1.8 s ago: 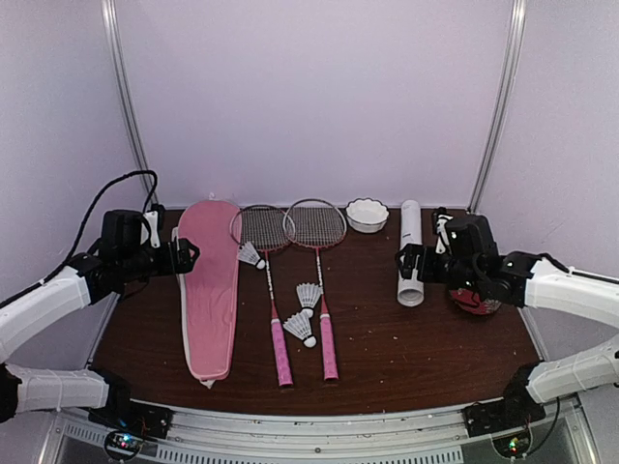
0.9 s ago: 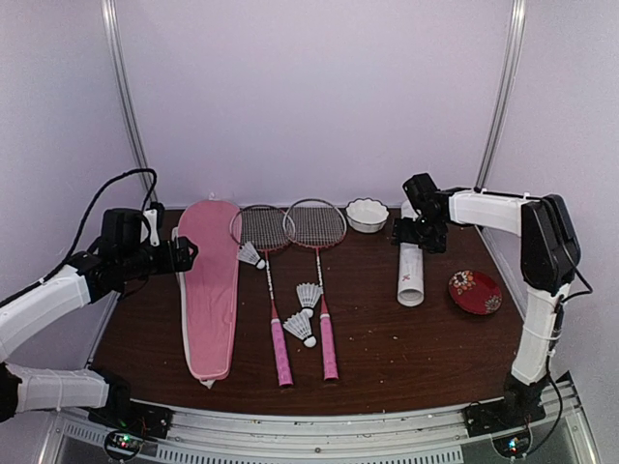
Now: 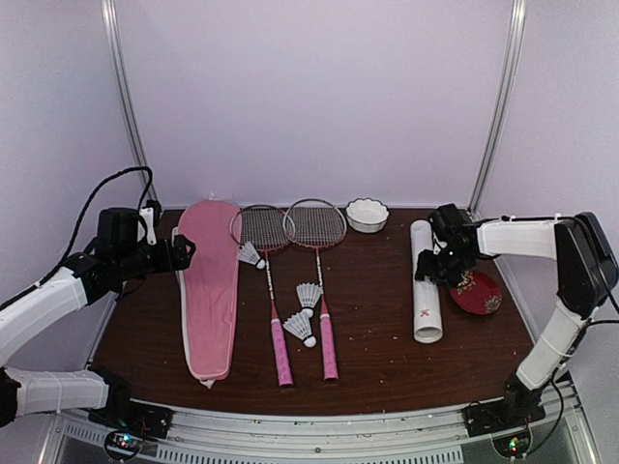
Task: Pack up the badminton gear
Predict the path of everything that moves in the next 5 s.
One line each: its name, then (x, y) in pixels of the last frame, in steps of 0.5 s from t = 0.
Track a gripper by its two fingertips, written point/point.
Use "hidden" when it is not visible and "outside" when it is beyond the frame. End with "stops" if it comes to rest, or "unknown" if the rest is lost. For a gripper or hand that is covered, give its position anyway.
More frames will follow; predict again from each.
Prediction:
white shuttlecock tube: (425, 281) (400, 316) (406, 319) (409, 317) (409, 317) (407, 316) (399, 308) (396, 310) (394, 312) (393, 313) (389, 316)
clear round tube lid: (420, 225) (363, 254) (354, 262) (356, 261) (355, 262) (349, 264) (331, 261) (322, 279) (318, 291) (316, 294) (313, 295)
robot's left gripper: (162, 252)/(194, 247) (166, 254)/(198, 250) (169, 253)/(199, 248) (173, 251)/(203, 248) (181, 250)/(209, 251) (186, 247)/(212, 251) (201, 242)/(223, 253) (251, 247)/(254, 276) (305, 302)/(302, 319) (313, 311)/(311, 321) (310, 316)/(310, 316)
robot's right gripper: (415, 277)/(435, 282) (391, 320)/(410, 317) (392, 325)/(425, 311) (374, 307)/(405, 290) (378, 312)/(402, 295) (379, 313)/(397, 300) (369, 284)/(384, 264) (380, 332)/(387, 301) (377, 333)/(382, 300) stops

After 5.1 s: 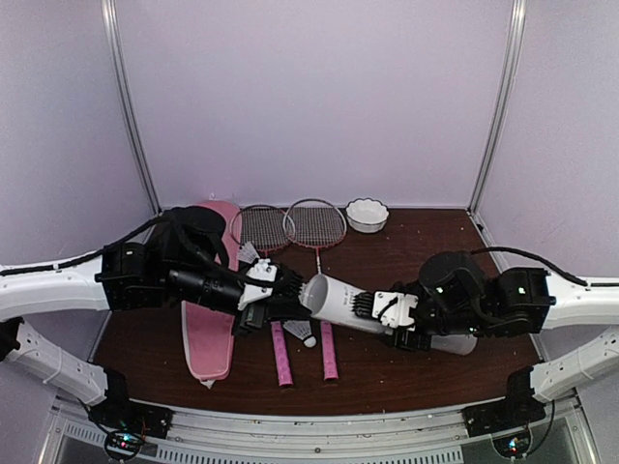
white shuttlecock tube: (389, 316) (395, 318) (392, 310) (391, 306) (391, 307) (392, 310) (392, 309) (392, 307) (388, 302) (383, 299) (381, 300)
clear round tube lid: (312, 295) (290, 274) (200, 292) (155, 317) stops
white shuttlecock: (251, 255) (251, 255) (251, 255) (251, 255) (251, 255) (251, 255) (251, 257) (253, 247) (271, 222) (301, 230) (327, 253)
robot's left gripper: (308, 315)/(308, 316) (280, 291)/(280, 291) (197, 261)/(197, 261) (163, 310)/(163, 310) (161, 298)/(177, 292) (217, 233)/(234, 232) (243, 245)/(254, 245) (251, 256)/(251, 256) (273, 207)/(273, 207) (289, 234)/(289, 234) (308, 249)/(308, 279)
robot's right gripper: (373, 335)/(378, 302) (377, 336)/(384, 305) (372, 324)/(382, 293) (372, 324)/(382, 292) (372, 324)/(382, 293) (372, 326)/(383, 296) (374, 323)/(385, 294) (374, 323)/(386, 294) (368, 314)/(382, 286) (363, 312)/(377, 284) (362, 312)/(376, 284)

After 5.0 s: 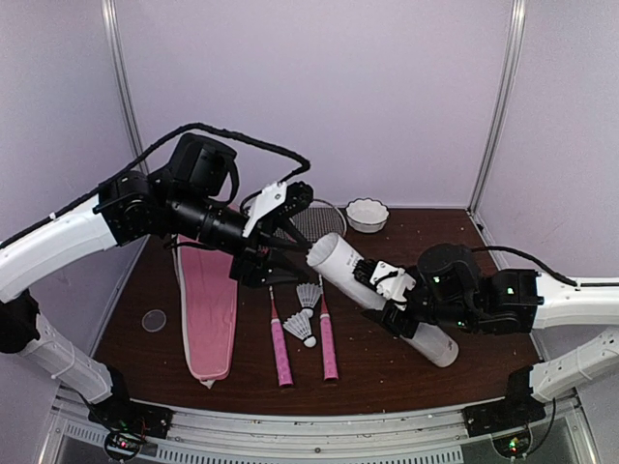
white shuttlecock: (309, 298) (309, 298) (309, 298) (309, 298) (309, 298) (309, 298) (308, 299) (299, 288) (276, 218) (300, 210) (326, 236)
robot's left gripper: (308, 249)/(308, 279) (318, 257)/(316, 290) (340, 275)/(337, 307) (268, 198)/(272, 231) (284, 249)/(291, 262) (304, 264)/(308, 275) (311, 286)/(313, 293) (303, 287)/(303, 287) (274, 209)/(274, 209) (294, 207)/(294, 207) (319, 232)/(320, 253)
robot's right gripper: (362, 312)/(376, 284) (361, 314)/(374, 285) (363, 316)/(376, 288) (361, 313)/(375, 285) (372, 313)/(387, 285) (374, 313)/(389, 285) (374, 313)/(388, 286) (374, 314)/(389, 287) (373, 312)/(388, 285) (366, 313)/(381, 286) (362, 306)/(377, 279)

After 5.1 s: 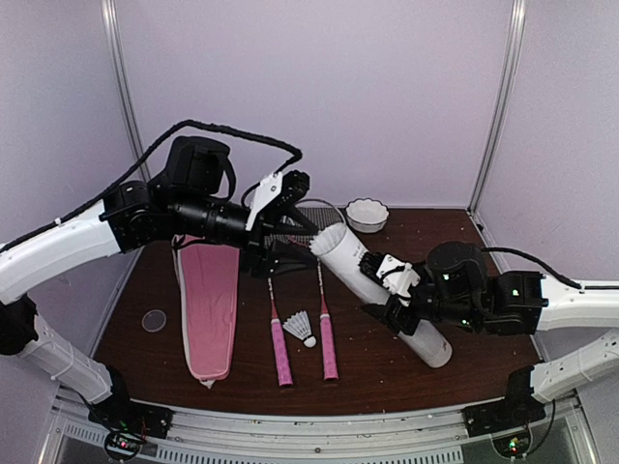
white shuttlecock tube: (381, 295) (383, 298) (386, 301) (382, 298) (390, 294) (394, 297) (394, 299) (390, 300) (386, 301) stops
white shuttlecock: (301, 329) (301, 329) (301, 329) (301, 329) (301, 329) (301, 328) (302, 316) (306, 282) (310, 248) (324, 249) hidden
robot's left gripper: (316, 233)/(316, 265) (332, 265)/(329, 287) (348, 275)/(342, 302) (296, 226)/(293, 263) (283, 295)/(288, 310) (296, 321)/(301, 329) (294, 309)/(294, 309) (267, 206)/(267, 206) (306, 248)/(306, 248) (306, 249)/(305, 278) (319, 267)/(316, 296)
robot's right gripper: (362, 306)/(377, 279) (363, 311)/(377, 283) (366, 315)/(380, 287) (363, 310)/(377, 283) (373, 306)/(387, 279) (377, 309)/(392, 282) (376, 313)/(390, 285) (371, 317)/(385, 290) (366, 316)/(379, 288) stops

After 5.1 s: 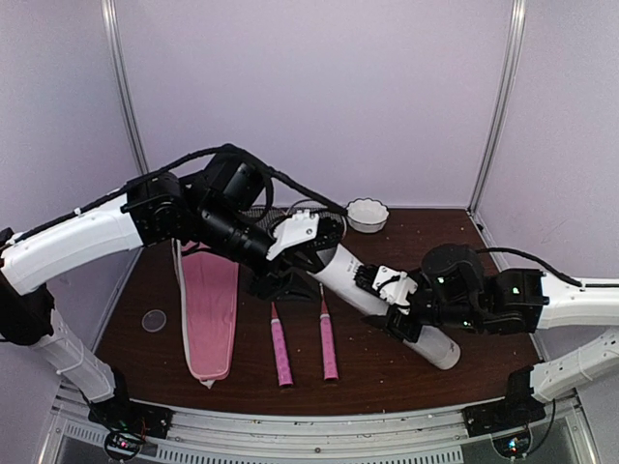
white shuttlecock tube: (381, 304) (383, 314) (379, 306) (376, 303) (375, 304) (375, 304) (376, 303) (376, 302) (374, 301) (367, 301) (365, 301)
clear round tube lid: (154, 321) (154, 321) (154, 321) (154, 321) (154, 321) (154, 321) (164, 291) (175, 258) (203, 236) (272, 243) (290, 260)
robot's left gripper: (324, 275)/(320, 302) (343, 293)/(338, 318) (334, 274)/(330, 303) (237, 225)/(250, 237) (153, 297)/(168, 291) (132, 326)/(142, 319) (141, 326)/(146, 322) (147, 309)/(147, 309) (201, 218)/(201, 218) (273, 227)/(273, 227) (290, 251)/(290, 251)
robot's right gripper: (362, 319)/(374, 290) (364, 324)/(375, 295) (360, 319)/(372, 290) (357, 318)/(369, 289) (357, 319)/(369, 291) (357, 320)/(369, 292) (357, 321)/(369, 292) (358, 319)/(370, 290) (356, 318)/(367, 288) (348, 320)/(357, 288) (348, 321)/(357, 290)

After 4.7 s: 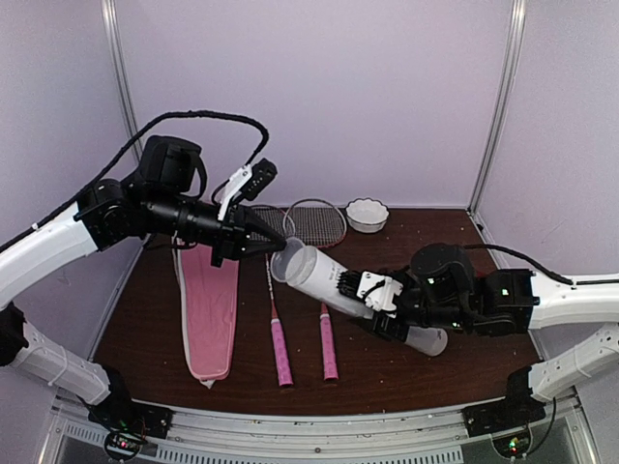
white shuttlecock tube: (366, 301) (365, 301) (364, 302) (365, 300) (371, 300) (380, 305) (385, 305) (382, 300) (382, 277) (403, 275) (413, 264)
clear round tube lid: (287, 259) (292, 260) (296, 262) (300, 260) (305, 262) (313, 271) (317, 275) (318, 263) (339, 204) (383, 202) (404, 201)
robot's left gripper: (284, 244)/(284, 244) (290, 247)/(290, 247) (294, 250)/(294, 250) (300, 248)/(300, 248) (303, 246)/(307, 263) (314, 257)/(318, 275) (312, 260)/(315, 277) (315, 251)/(318, 273) (250, 185)/(272, 206) (238, 209)/(265, 224) (237, 220)/(264, 235)
robot's right gripper: (348, 320)/(357, 289) (347, 321)/(357, 290) (347, 321)/(357, 290) (348, 317)/(359, 287) (352, 317)/(364, 287) (360, 323)/(370, 293) (367, 325)/(375, 294) (362, 323)/(372, 292) (359, 276)/(377, 257) (386, 258)/(405, 257) (398, 247)/(415, 252)

